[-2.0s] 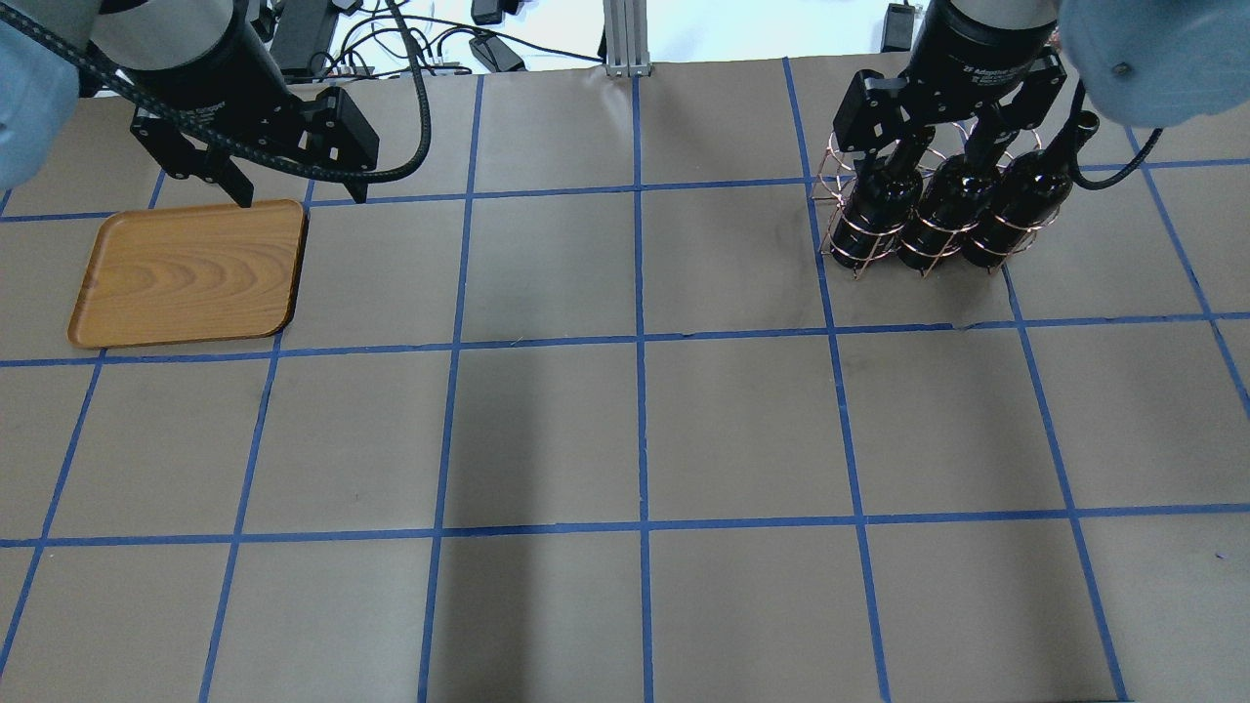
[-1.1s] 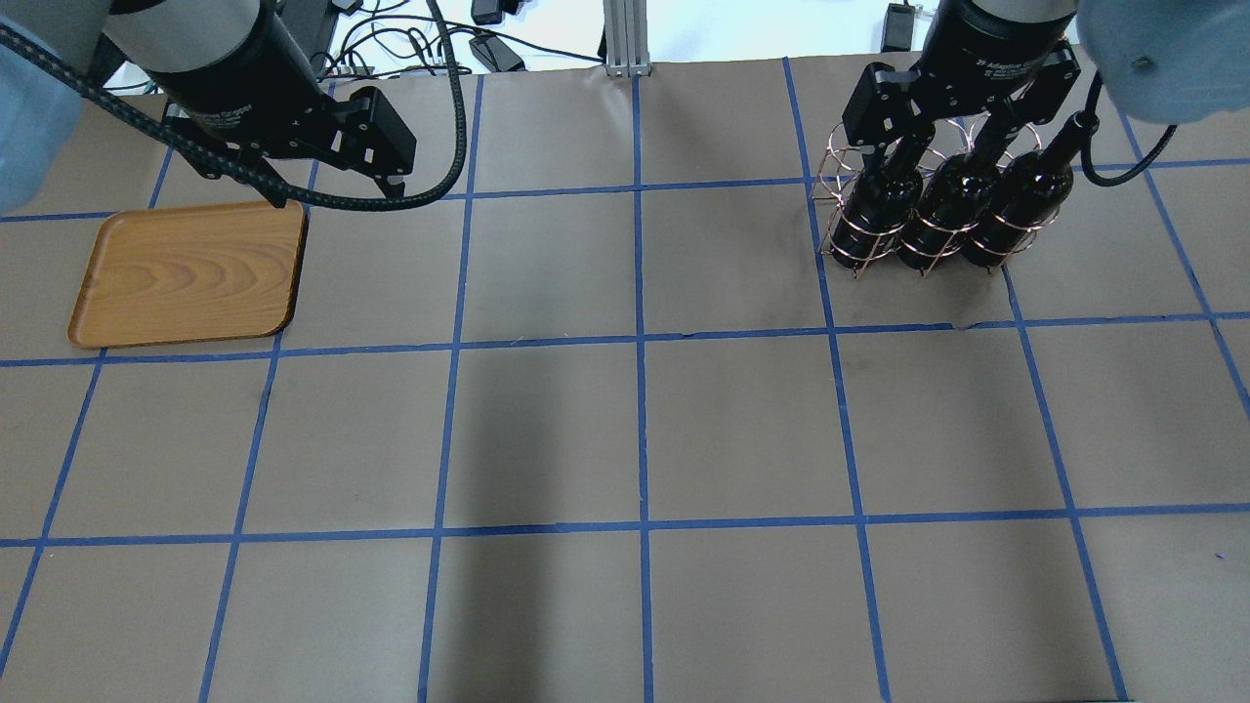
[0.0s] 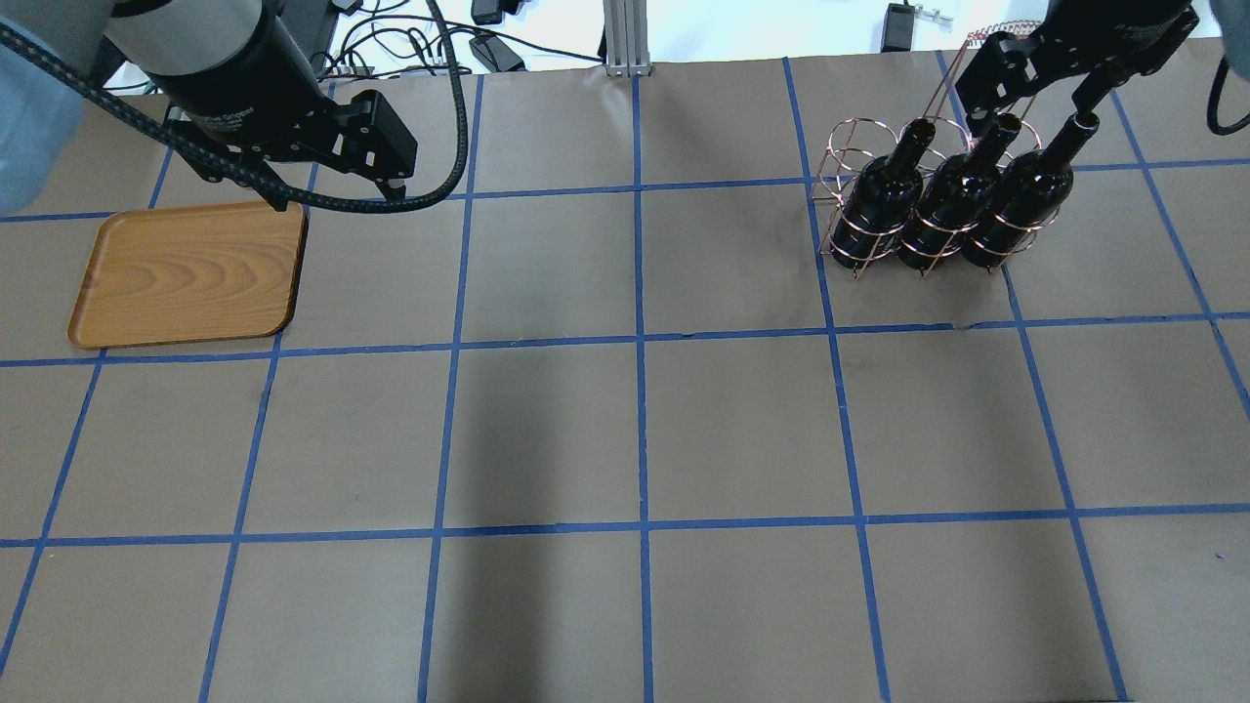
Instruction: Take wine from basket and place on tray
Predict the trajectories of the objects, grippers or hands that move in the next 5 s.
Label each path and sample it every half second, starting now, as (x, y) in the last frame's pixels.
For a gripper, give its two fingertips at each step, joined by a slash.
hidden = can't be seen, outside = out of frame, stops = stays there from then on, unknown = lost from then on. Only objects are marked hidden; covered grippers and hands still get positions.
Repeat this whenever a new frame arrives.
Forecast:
robot's right gripper: (980, 125)/(1080, 104) (978, 116)/(1066, 92) (993, 126)/(1075, 104) (982, 132)/(1051, 115) (973, 139)/(1034, 124) (973, 140)/(1026, 127) (973, 129)/(1024, 116) (975, 127)/(1021, 116) (974, 129)/(1020, 119) (989, 130)/(1003, 126) (995, 129)/(997, 128)

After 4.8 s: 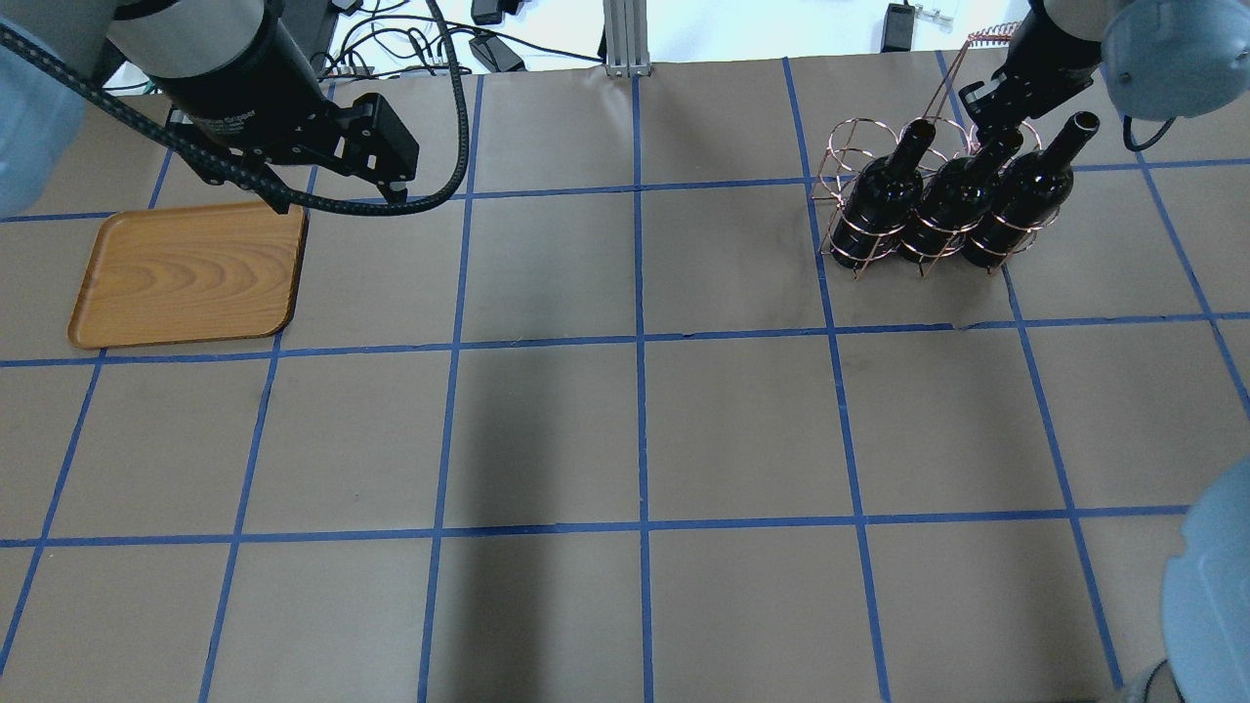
dark wine bottle: (953, 201) (953, 201) (953, 201) (953, 201) (953, 201) (959, 195) (973, 193) (991, 193) (922, 211) (798, 250) (646, 322)
robot's right gripper: (996, 130)/(996, 130) (980, 129)/(1014, 119) (965, 139)/(1036, 120) (969, 150)/(1028, 135) (981, 151)/(1013, 143) (985, 147)/(1011, 140) (1020, 123)/(1049, 115) (1048, 133)/(1081, 124) (978, 151)/(1013, 142) (792, 203)/(827, 199) (638, 272)/(670, 272)

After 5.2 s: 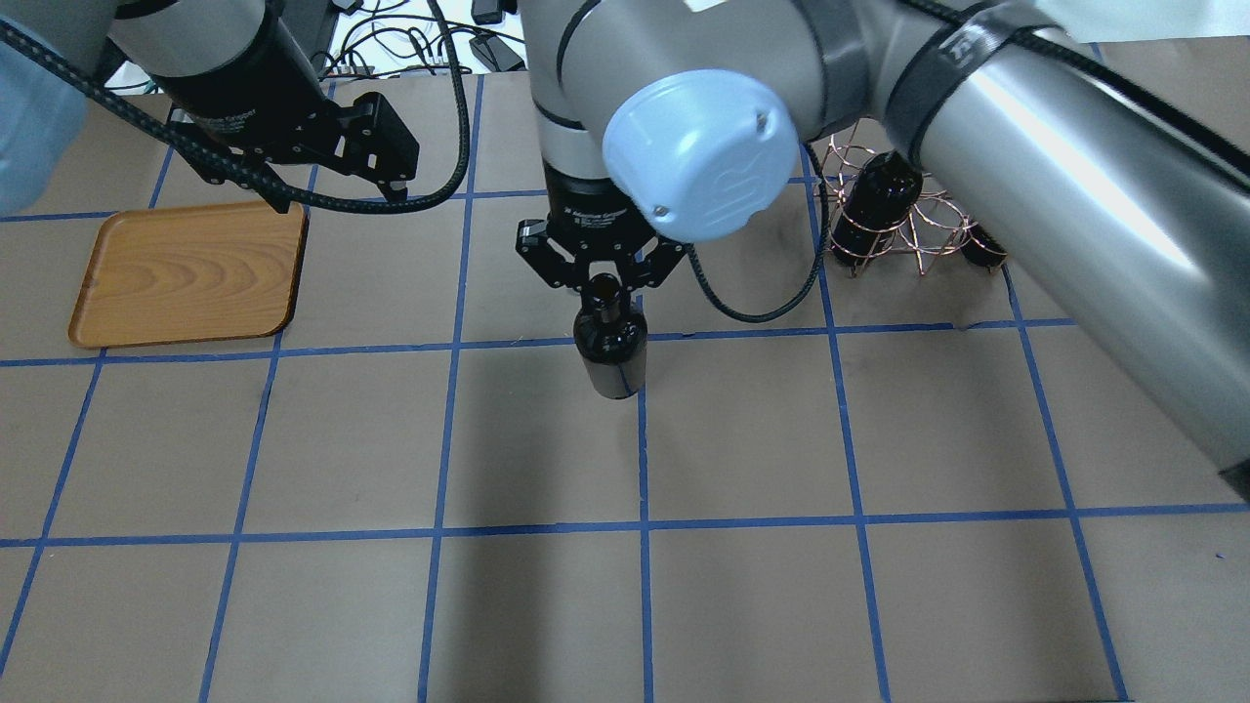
dark wine bottle: (611, 344) (585, 374) (570, 392) stops
robot's right gripper: (602, 297)/(634, 297) (563, 341)/(593, 344) (560, 348)/(591, 350) (537, 328)/(607, 334) (582, 259)/(674, 276) (731, 178)/(826, 185) (818, 151)/(912, 148) (833, 152)/(928, 147) (871, 161)/(968, 151) (882, 192)/(983, 181) (886, 192)/(987, 180)

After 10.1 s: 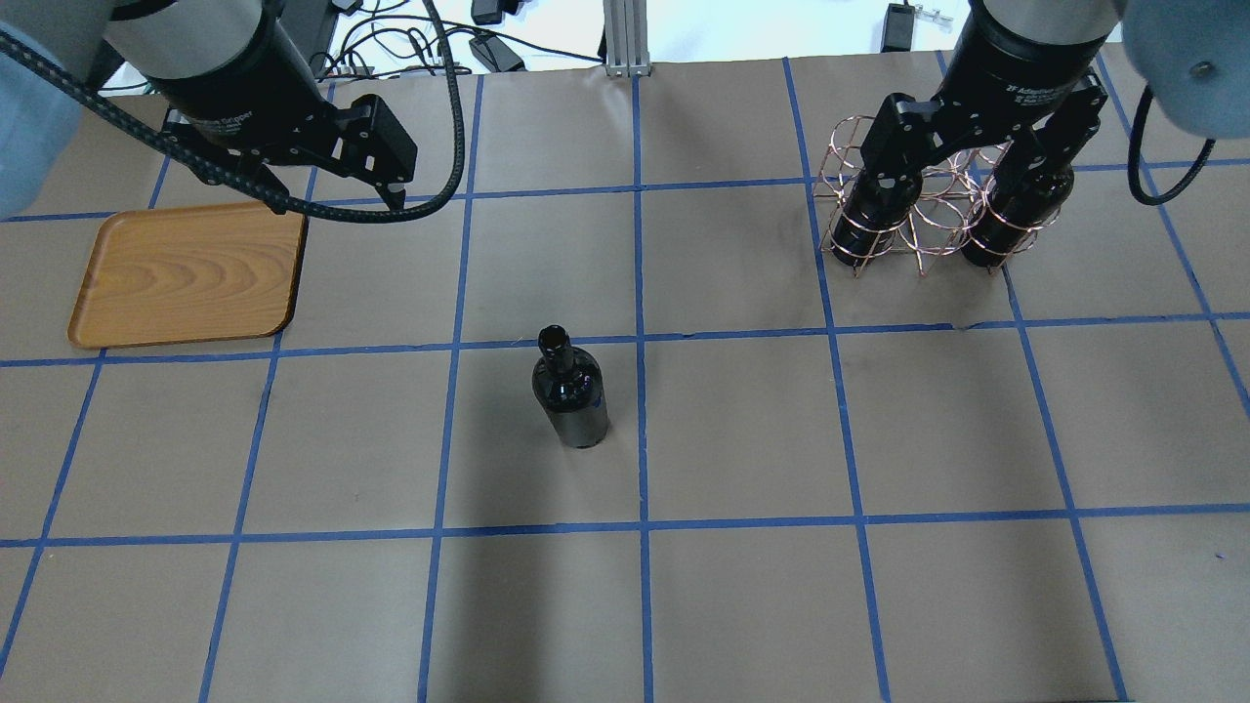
robot's left gripper: (289, 204)/(394, 199) (289, 204)/(394, 199) (289, 204)/(394, 199) (289, 204)/(394, 199) (289, 204)/(394, 199) (288, 204)/(394, 199) (288, 204)/(393, 199) (288, 203)/(393, 199) (288, 204)/(394, 200) (278, 209)/(384, 206) (338, 218)/(441, 209)
robot's right gripper: (893, 194)/(998, 181) (893, 195)/(998, 182) (893, 196)/(998, 183) (894, 198)/(1000, 185) (895, 207)/(1001, 194) (896, 204)/(1001, 191) (900, 203)/(1006, 188) (936, 206)/(1047, 183) (902, 204)/(1010, 186) stops

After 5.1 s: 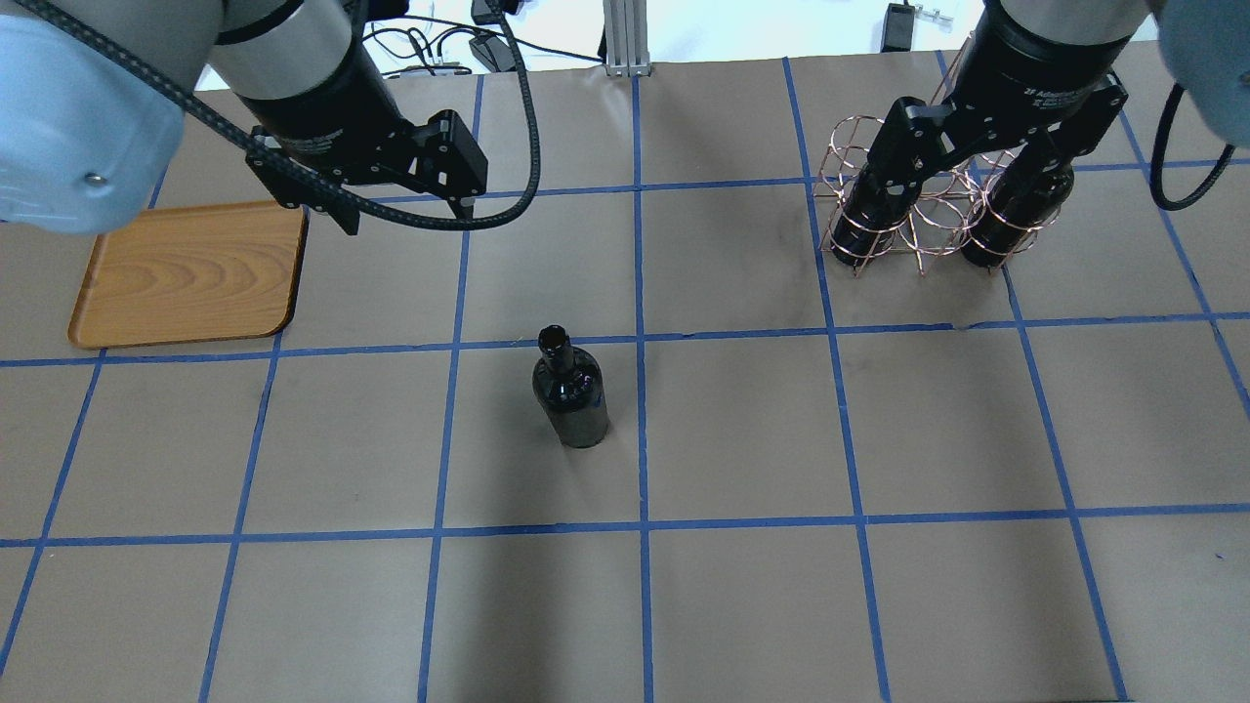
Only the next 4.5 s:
dark wine bottle: (570, 392) (570, 392) (570, 392) (570, 392) (570, 392) (548, 351) (469, 283) (331, 230) (171, 227) (146, 230)
robot's left gripper: (349, 220)/(452, 210) (425, 269)/(523, 261) (498, 324)/(588, 317) (506, 340)/(593, 334) (527, 346)/(580, 342) (537, 324)/(567, 322) (429, 232)/(460, 228) (208, 173)/(240, 169) (74, 179)/(103, 175) (54, 185)/(82, 181)

